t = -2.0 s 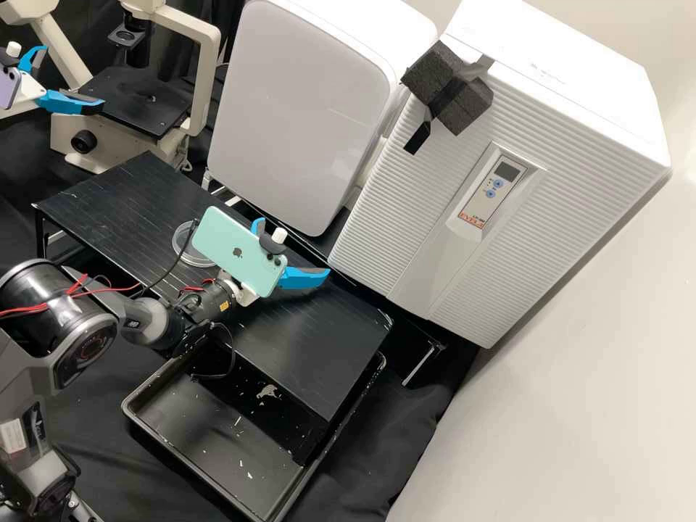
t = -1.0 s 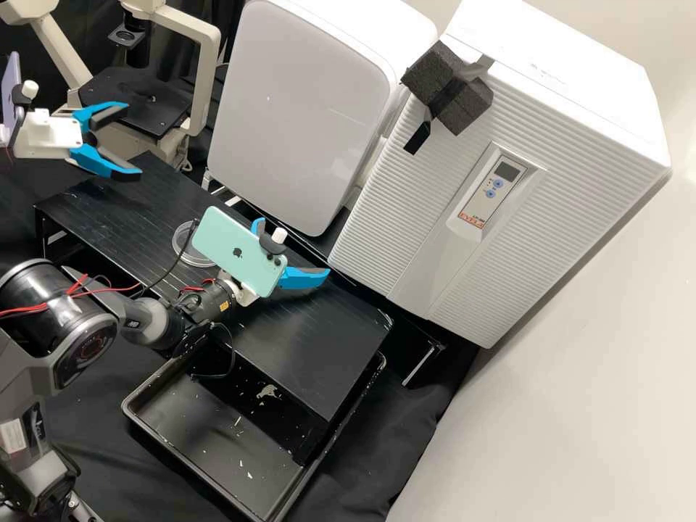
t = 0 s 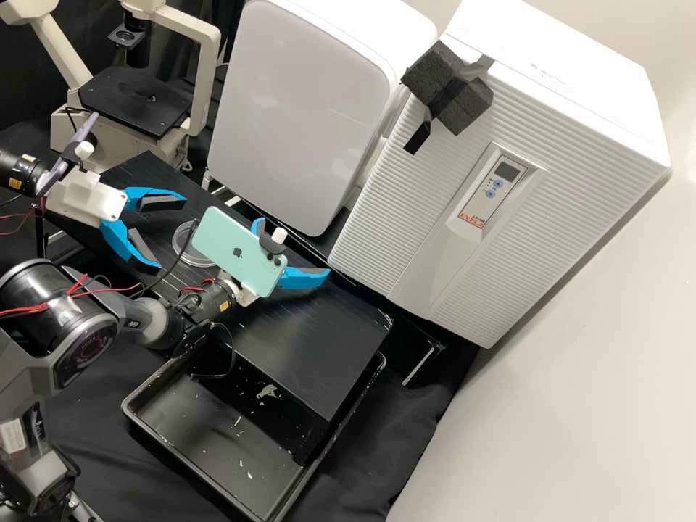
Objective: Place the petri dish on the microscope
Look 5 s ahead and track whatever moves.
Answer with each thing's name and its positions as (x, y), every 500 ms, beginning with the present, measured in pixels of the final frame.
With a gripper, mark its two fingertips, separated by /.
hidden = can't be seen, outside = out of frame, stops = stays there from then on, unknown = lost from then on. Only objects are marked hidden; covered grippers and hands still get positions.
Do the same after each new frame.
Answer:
clear petri dish: (199, 244) (199, 244) (199, 244) (199, 244) (199, 244) (199, 244) (199, 243) (200, 242) (200, 241) (196, 233) (176, 199)
left gripper: (161, 268)/(186, 200) (174, 262)/(195, 198) (185, 265)/(203, 202) (196, 269)/(213, 208) (200, 272)/(216, 211) (201, 273)/(216, 212) (203, 272)/(216, 213) (208, 266)/(216, 218) (208, 265)/(216, 218) (203, 256)/(213, 210) (189, 212)/(186, 167)

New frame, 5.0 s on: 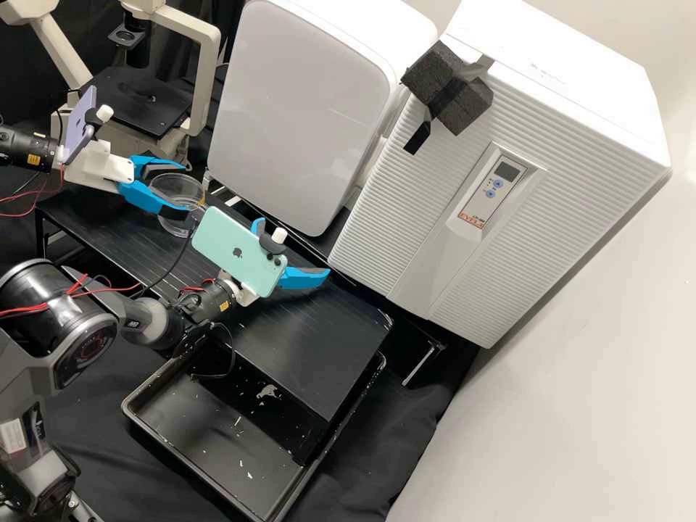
clear petri dish: (176, 199) (179, 203) (186, 212) stops
left gripper: (189, 212)/(186, 167) (191, 215)/(189, 172) (194, 226)/(199, 185) (192, 228)/(197, 186) (191, 231)/(194, 188) (188, 234)/(188, 181) (187, 237)/(185, 178) (183, 235)/(183, 170) (177, 247)/(185, 181) (179, 251)/(187, 187) (174, 241)/(182, 174)

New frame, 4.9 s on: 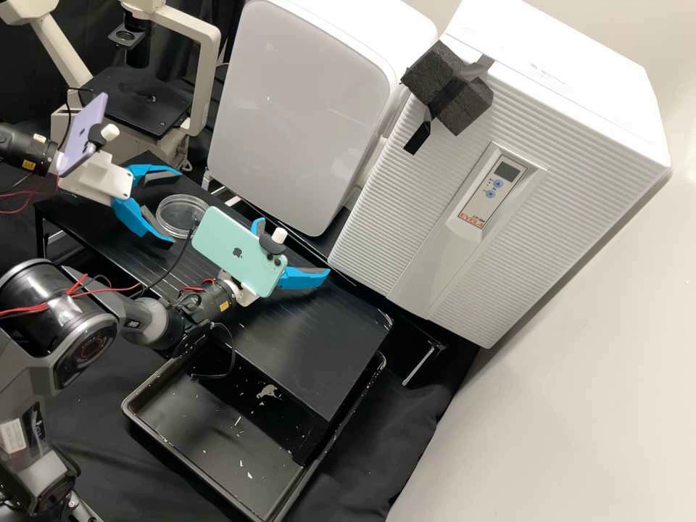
left gripper: (174, 241)/(182, 174) (173, 239)/(184, 173) (182, 245)/(190, 182) (185, 244)/(194, 183) (185, 243)/(195, 183) (187, 243)/(196, 183) (190, 243)/(198, 184) (190, 237)/(199, 185) (190, 229)/(200, 187) (190, 229)/(199, 186) (191, 225)/(196, 182)

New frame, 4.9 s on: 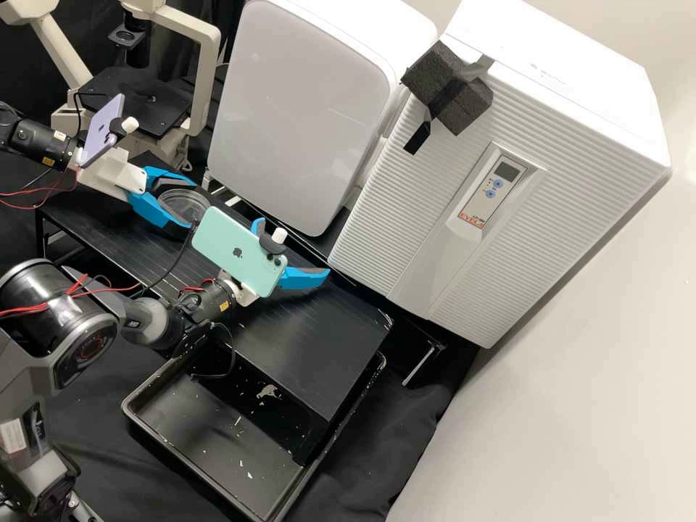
left gripper: (190, 226)/(197, 184) (194, 220)/(193, 177) (194, 214)/(190, 173) (192, 212)/(189, 171) (189, 218)/(187, 175) (184, 221)/(182, 169) (178, 220)/(174, 159) (165, 214)/(163, 150) (162, 186)/(142, 128) (164, 208)/(152, 151) (170, 222)/(161, 164)

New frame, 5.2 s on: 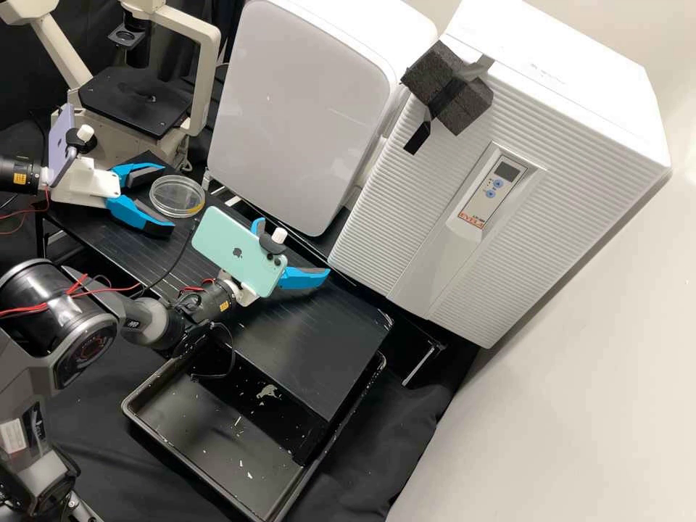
left gripper: (174, 226)/(165, 167) (178, 226)/(169, 165) (187, 222)/(173, 164) (189, 223)/(174, 165) (189, 223)/(174, 165) (185, 227)/(173, 166) (185, 227)/(173, 166) (186, 222)/(176, 168) (187, 217)/(179, 170) (188, 214)/(179, 170) (182, 205)/(173, 162)

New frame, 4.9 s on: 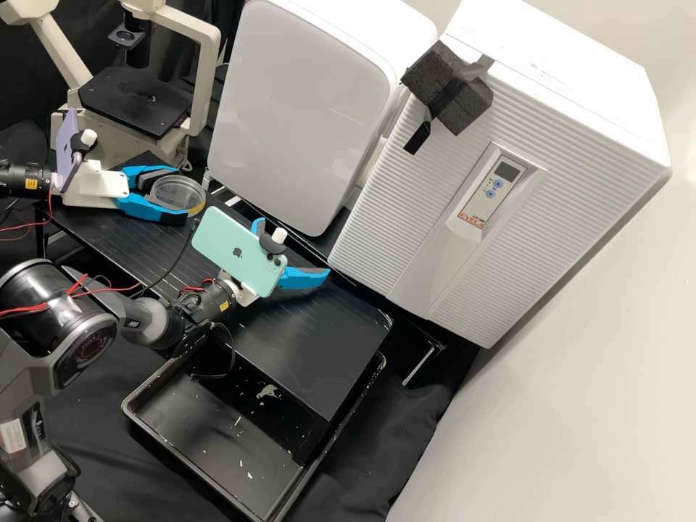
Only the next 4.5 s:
clear petri dish: (178, 196) (150, 156) (126, 123) (128, 102) (133, 97) (138, 92) stops
left gripper: (187, 214)/(179, 170) (164, 170)/(148, 130) (146, 134)/(117, 101) (150, 113)/(116, 82) (156, 107)/(121, 77) (160, 101)/(125, 72) (163, 98)/(127, 67) (148, 110)/(107, 75) (134, 121)/(86, 82) (122, 130)/(70, 88)

